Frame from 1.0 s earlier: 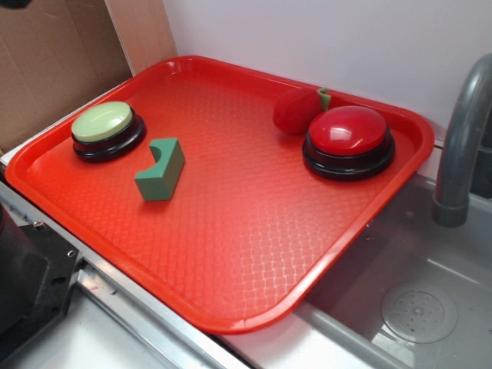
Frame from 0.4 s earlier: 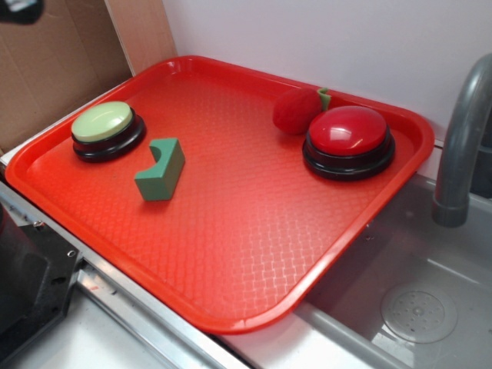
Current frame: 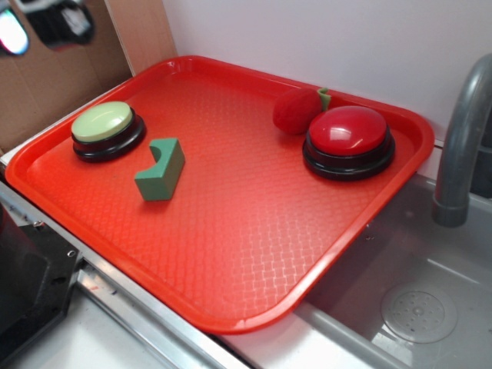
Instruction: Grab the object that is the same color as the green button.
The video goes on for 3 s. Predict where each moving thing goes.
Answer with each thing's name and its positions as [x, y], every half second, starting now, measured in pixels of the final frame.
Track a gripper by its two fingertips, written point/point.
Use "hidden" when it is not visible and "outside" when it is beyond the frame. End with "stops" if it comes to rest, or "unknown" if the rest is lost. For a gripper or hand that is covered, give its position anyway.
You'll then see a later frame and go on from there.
green arch block: [161, 170] [161, 170] [160, 170] [157, 171] [154, 171] [150, 151] [153, 87]
robot's right gripper: [27, 48]/[78, 38] [100, 112]/[161, 100] [141, 155]/[199, 147] [147, 178]/[200, 168] [158, 177]/[188, 171] [161, 159]/[185, 156] [170, 91]/[190, 95]

